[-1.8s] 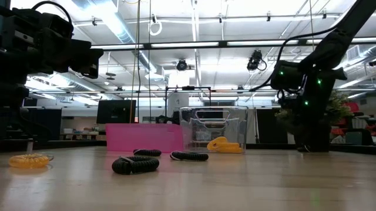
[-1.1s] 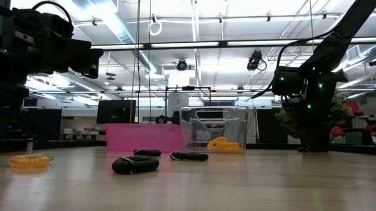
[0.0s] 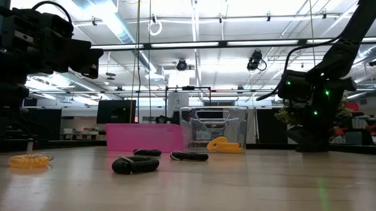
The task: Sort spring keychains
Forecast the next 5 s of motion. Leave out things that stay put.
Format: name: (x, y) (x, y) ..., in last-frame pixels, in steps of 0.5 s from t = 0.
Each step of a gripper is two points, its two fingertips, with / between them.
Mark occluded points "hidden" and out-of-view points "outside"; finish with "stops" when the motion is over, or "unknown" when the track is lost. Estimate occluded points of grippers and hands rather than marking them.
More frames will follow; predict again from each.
black spring keychain: (307, 149) (292, 147) (278, 118) (249, 83) (230, 53) (227, 29) (229, 5) hidden hidden hidden hidden
robot's left gripper: (102, 51)/(90, 45) (102, 51)/(90, 45) (102, 51)/(90, 45) (102, 51)/(90, 45) (102, 51)/(90, 45) (102, 49)/(91, 41) outside outside outside outside outside
robot's right gripper: (311, 150)/(312, 149) (296, 142)/(296, 142) (281, 115)/(281, 115) (256, 79)/(256, 79) (240, 50)/(240, 50) (238, 33)/(238, 33) (240, 3)/(240, 3) outside outside outside outside

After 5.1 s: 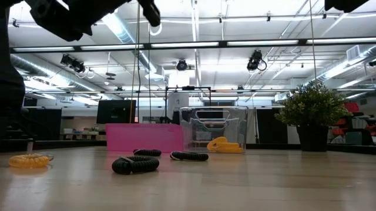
black spring keychain: hidden hidden hidden hidden hidden (217, 1) (189, 95) (155, 104) (154, 107) hidden hidden
robot's left gripper: outside outside outside outside outside outside (193, 91)/(194, 91) (160, 103)/(161, 103) (156, 105)/(160, 108) (157, 109)/(163, 113) (156, 113)/(157, 108)

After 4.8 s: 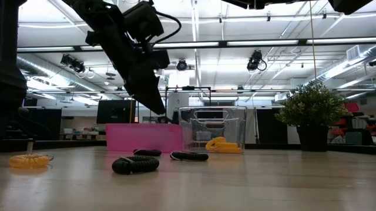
black spring keychain: (147, 152) (148, 152) (149, 152) (147, 153) (143, 145) (153, 113) (155, 104) (145, 118) (143, 137) (144, 142) (144, 142)
robot's left gripper: (161, 110)/(164, 110) (150, 117)/(146, 113) (147, 137)/(142, 137) (145, 155)/(143, 156) (134, 150)/(133, 150) (159, 102)/(159, 102) (153, 98)/(153, 99) (146, 112)/(147, 116) (146, 111)/(149, 118) (147, 97)/(151, 101) (155, 63)/(157, 62)
robot's right gripper: outside outside outside outside outside outside outside outside outside (207, 12)/(210, 17) (209, 51)/(208, 58)

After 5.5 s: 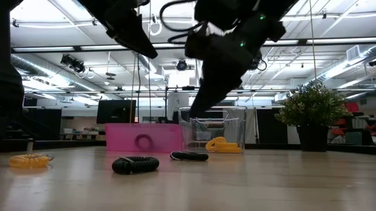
black spring keychain: (189, 156) (191, 156) (192, 145) (191, 94) (185, 53) (176, 35) (173, 30) (170, 35) (159, 52) (145, 77) (144, 112)
robot's left gripper: (154, 54)/(155, 53) (153, 55)/(155, 54) (153, 55)/(155, 54) (157, 49)/(159, 47) (164, 36)/(166, 31) (164, 35)/(167, 30) (169, 29)/(170, 24) (169, 27)/(169, 26) (159, 46)/(160, 46) (146, 74)/(146, 74) (146, 111)/(147, 111)
robot's right gripper: (192, 113)/(192, 115) (194, 162)/(194, 160) (199, 155)/(198, 155) (188, 83)/(188, 83) (192, 48)/(192, 47) (179, 26)/(179, 26) (175, 24)/(175, 23) (174, 26)/(176, 22) (173, 29)/(179, 16) (181, 34)/(187, 26) (193, 48)/(197, 43)

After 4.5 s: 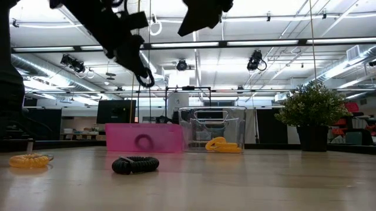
black spring keychain: (145, 77) (144, 112) hidden hidden hidden hidden hidden hidden hidden hidden hidden
black spring keychain: (136, 165) (136, 165) (136, 165) (136, 165) (136, 165) (136, 165) (138, 165) (156, 145) (184, 70) (199, 25) (193, 26)
robot's left gripper: (146, 74)/(146, 74) (146, 111)/(147, 111) (142, 116)/(145, 117) (142, 117)/(147, 117) (147, 109)/(151, 109) (143, 104)/(147, 103) (143, 104)/(147, 104) (143, 104)/(147, 104) (166, 75)/(168, 69) (170, 30)/(168, 20) (171, 25)/(170, 14)
robot's right gripper: (181, 34)/(187, 26) (193, 48)/(197, 43) (189, 51)/(193, 48) (184, 51)/(185, 51) (166, 67)/(164, 73) (145, 113)/(144, 117) (147, 173)/(146, 168) (164, 145)/(164, 144) (193, 46)/(193, 46) (206, 30)/(206, 30) (200, 29)/(200, 29)

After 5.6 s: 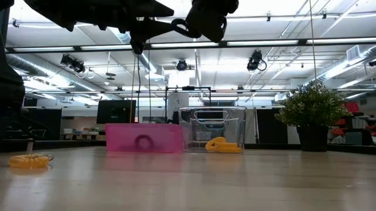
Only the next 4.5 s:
black spring keychain: (186, 28) (185, 31) (184, 34) (183, 37) (162, 73) (145, 112) (144, 143) stops
robot's left gripper: (173, 25)/(172, 12) (179, 30)/(178, 17) (179, 29)/(178, 23) (178, 36)/(178, 35) (155, 87)/(155, 87) (144, 97)/(145, 97) (143, 97)/(146, 98) (146, 101)/(148, 99) (94, 98)/(90, 91) (56, 119)/(49, 113)
robot's right gripper: (193, 31)/(193, 30) (191, 29)/(191, 29) (190, 29)/(190, 29) (190, 31)/(192, 28) (189, 35)/(194, 26) (189, 35)/(194, 26) (189, 35)/(193, 26) (190, 36)/(194, 27) (195, 47)/(199, 40) (195, 50)/(199, 42)

